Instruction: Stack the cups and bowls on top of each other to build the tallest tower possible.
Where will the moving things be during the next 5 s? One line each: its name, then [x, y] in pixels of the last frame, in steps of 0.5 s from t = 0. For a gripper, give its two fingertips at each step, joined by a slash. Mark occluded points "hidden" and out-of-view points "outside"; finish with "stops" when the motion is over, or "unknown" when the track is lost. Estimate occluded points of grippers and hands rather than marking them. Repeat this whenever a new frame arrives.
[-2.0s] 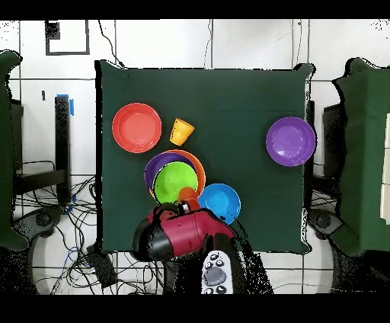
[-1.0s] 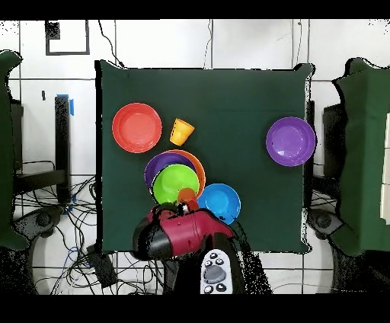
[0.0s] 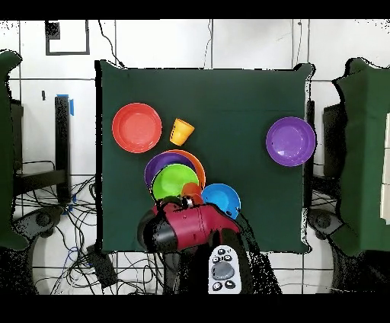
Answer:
orange cup: [193, 195] [192, 195] [190, 193] [184, 185] [172, 182] [168, 183] [174, 188] [179, 192] stops
gripper: [181, 196]/[181, 196] [180, 195]/[180, 195] [177, 191]/[177, 191] [170, 184]/[170, 184] [160, 182]/[160, 182] [158, 184]/[158, 184] [163, 189]/[163, 189] [166, 193]/[168, 193] [164, 194]/[176, 193] [164, 194]/[176, 193] [165, 190]/[178, 190]

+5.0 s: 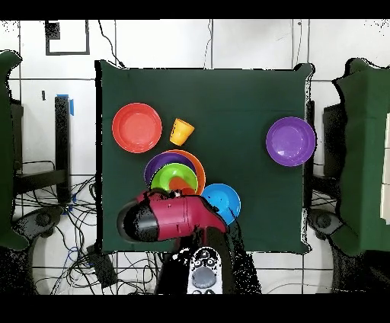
gripper: [165, 190]/[178, 190] [163, 190]/[176, 190] [165, 188]/[179, 190] [181, 187]/[195, 189] [187, 188]/[201, 191] [194, 189]/[208, 191] [207, 195]/[221, 197] [213, 199]/[226, 201] [212, 198]/[225, 199] [210, 199]/[223, 199] [218, 202]/[230, 202]

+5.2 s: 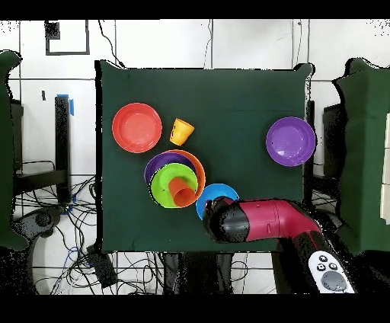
gripper: [219, 204]/[232, 204] [218, 206]/[231, 206] [218, 209]/[230, 208] [221, 213]/[233, 212] [222, 215]/[234, 214] [221, 215]/[233, 214] [224, 212]/[235, 210] [226, 211]/[237, 210] [229, 211]/[240, 210] [233, 211]/[245, 210] [236, 210]/[247, 208]

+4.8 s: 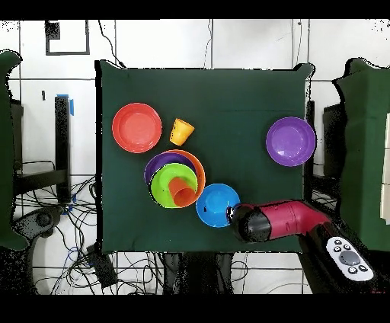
blue bowl: [218, 205] [220, 205] [223, 203] [221, 208] [219, 210] [218, 210] [220, 206] [228, 195] [232, 193] [235, 199] [233, 202]
gripper: [235, 210]/[246, 209] [236, 211]/[247, 209] [233, 212]/[244, 211] [234, 209]/[239, 209] [234, 208]/[237, 207] [234, 208]/[237, 207] [239, 203]/[239, 203] [249, 197]/[249, 197] [256, 196]/[256, 196] [263, 203]/[263, 203] [264, 205]/[264, 205]

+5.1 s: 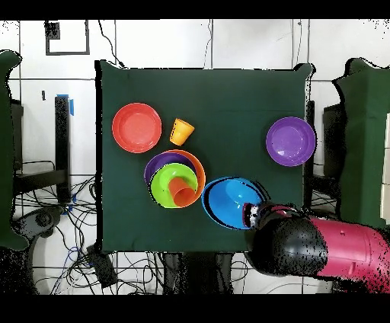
blue bowl: [232, 203] [222, 206] [210, 211] [193, 211] [178, 210] [171, 208] [172, 211] [174, 214] [174, 216] stops
gripper: [263, 205]/[263, 205] [252, 209]/[252, 209] [240, 212]/[240, 212] [223, 211]/[223, 211] [204, 207]/[204, 207] [199, 207]/[199, 207] [199, 211]/[199, 211] [201, 213]/[201, 213] [198, 212]/[198, 212] [200, 214]/[200, 214] [201, 215]/[201, 215]

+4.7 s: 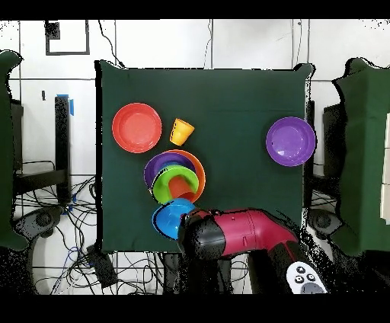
blue bowl: [175, 219] [177, 216] [183, 208] [189, 201] [190, 199] [190, 198] [181, 196] [176, 195] [179, 199] [180, 198] [183, 198]
gripper: [200, 214]/[200, 214] [202, 213]/[202, 213] [212, 209]/[212, 209] [215, 206]/[215, 206] [219, 202]/[219, 202] [218, 201]/[218, 201] [208, 196]/[208, 196] [202, 195]/[202, 195] [204, 193]/[204, 193] [207, 194]/[207, 194] [208, 192]/[208, 192]

